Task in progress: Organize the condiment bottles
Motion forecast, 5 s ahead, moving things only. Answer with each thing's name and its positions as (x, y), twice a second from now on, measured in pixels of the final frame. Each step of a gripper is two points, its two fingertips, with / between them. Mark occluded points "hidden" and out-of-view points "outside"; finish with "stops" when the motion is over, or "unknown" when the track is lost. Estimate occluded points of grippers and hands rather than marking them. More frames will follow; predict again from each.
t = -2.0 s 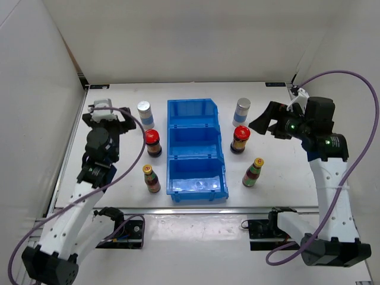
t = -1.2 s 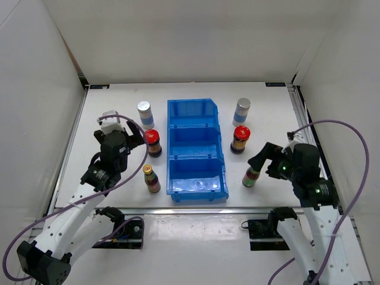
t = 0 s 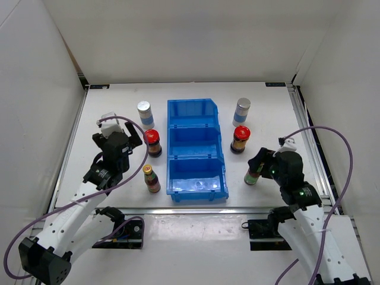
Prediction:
yellow-capped sauce bottle, green label: (254, 171) (256, 167) (247, 163) (226, 167) (216, 167) stops
robot's left gripper: (112, 138)/(133, 130) (111, 139)/(132, 132) (111, 139)/(132, 132) (111, 138)/(132, 131) (111, 138)/(132, 131) (112, 136)/(134, 131) (120, 139)/(141, 136) (142, 156)/(160, 157) (144, 157)/(161, 158) (146, 163)/(159, 164) (144, 160)/(151, 161)
robot's right gripper: (249, 161)/(265, 164) (250, 160)/(260, 162) (248, 147)/(258, 145) (217, 163)/(225, 158) (208, 165)/(215, 159) (203, 160)/(218, 150) (210, 142)/(231, 131) (209, 141)/(230, 130) (210, 141)/(231, 130) (211, 141)/(233, 130) (213, 141)/(235, 131)

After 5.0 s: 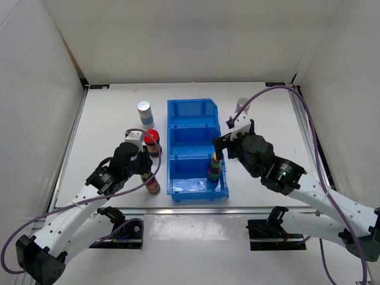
yellow-capped sauce bottle, red label: (149, 179) (153, 154) (172, 161) (181, 167) (183, 170) stops
red-lidded jar: hidden hidden hidden (240, 140) (240, 140) (240, 140) (240, 140) (240, 140) (239, 139) (227, 114) (216, 129)
robot's left gripper: (145, 161)/(152, 161) (151, 137)/(158, 140) (179, 142)/(184, 148) (187, 151)/(192, 157) (189, 154)/(194, 160) (186, 144)/(198, 159) (154, 110)/(174, 124) (119, 133)/(142, 139) (117, 135)/(140, 137) stops
robot's right gripper: (213, 141)/(235, 130) (215, 141)/(237, 131) (217, 142)/(240, 132) (224, 141)/(247, 132) (236, 141)/(261, 136) (239, 141)/(264, 137) (246, 124)/(269, 123) (231, 138)/(251, 135) (234, 138)/(249, 136) (224, 115)/(240, 110) (205, 135)/(218, 128)

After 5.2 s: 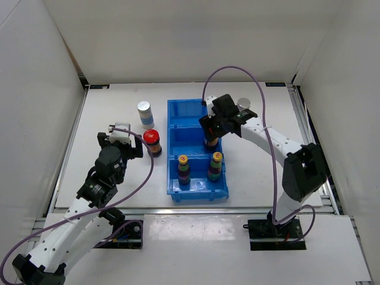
red-lidded jar: (153, 143) (153, 143) (153, 143) (153, 143) (151, 142) (150, 142) (150, 142) (151, 136) (162, 125) (178, 129) (182, 139)
robot's left gripper: (115, 135)/(138, 137) (118, 135)/(141, 138) (138, 137)/(158, 144) (147, 133)/(165, 139) (147, 129)/(162, 132) (140, 129)/(160, 132) (142, 140)/(159, 142) (141, 141)/(156, 143) (157, 104)/(173, 110) (172, 132)/(184, 139) (176, 130)/(190, 139)
robot's right gripper: (207, 137)/(219, 130) (205, 137)/(220, 128) (206, 115)/(225, 106) (213, 116)/(232, 107) (216, 117)/(236, 108) (218, 121)/(238, 111) (218, 121)/(238, 111) (219, 122)/(239, 112) (220, 123)/(240, 114) (223, 123)/(244, 114) (226, 124)/(247, 116)

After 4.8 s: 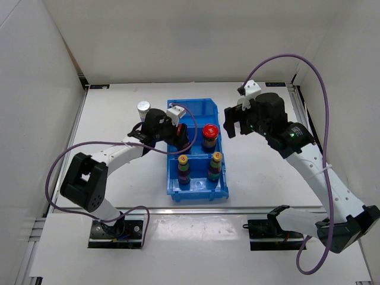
silver-lidded shaker, blue label: (241, 112) (241, 112) (241, 112) (241, 112) (237, 108) (223, 97) (210, 107) (208, 112) stops
robot's left gripper: (176, 133)/(188, 140) (172, 112)/(188, 122) (134, 108)/(156, 116) (126, 123)/(147, 130) (126, 124)/(147, 130) (126, 129)/(147, 135) (122, 132)/(143, 136) (121, 133)/(142, 138) (127, 109)/(148, 111) (137, 98)/(156, 100) (135, 104)/(153, 105)
robot's right gripper: (224, 125)/(245, 116) (233, 116)/(255, 113) (231, 101)/(251, 100) (231, 104)/(249, 103) (235, 107)/(246, 106) (224, 96)/(236, 93) (201, 104)/(211, 99) (198, 110)/(213, 103) (203, 82)/(223, 76) (207, 105)/(226, 97) (211, 106)/(230, 97)

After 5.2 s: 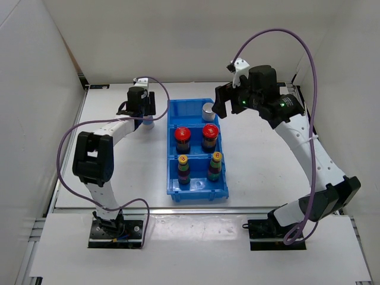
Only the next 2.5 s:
silver-lidded shaker, blue label: (145, 115) (151, 95) (168, 95) (179, 106) (179, 111) (179, 113)
robot's left gripper: (138, 107)/(152, 107) (138, 97)/(152, 98) (166, 77)/(179, 81) (174, 100)/(186, 103) (172, 98)/(187, 104) (137, 71)/(159, 76)
robot's right gripper: (213, 108)/(231, 99) (218, 110)/(237, 100) (222, 119)/(242, 110) (228, 121)/(249, 112) (229, 124)/(248, 115) (233, 121)/(255, 115)

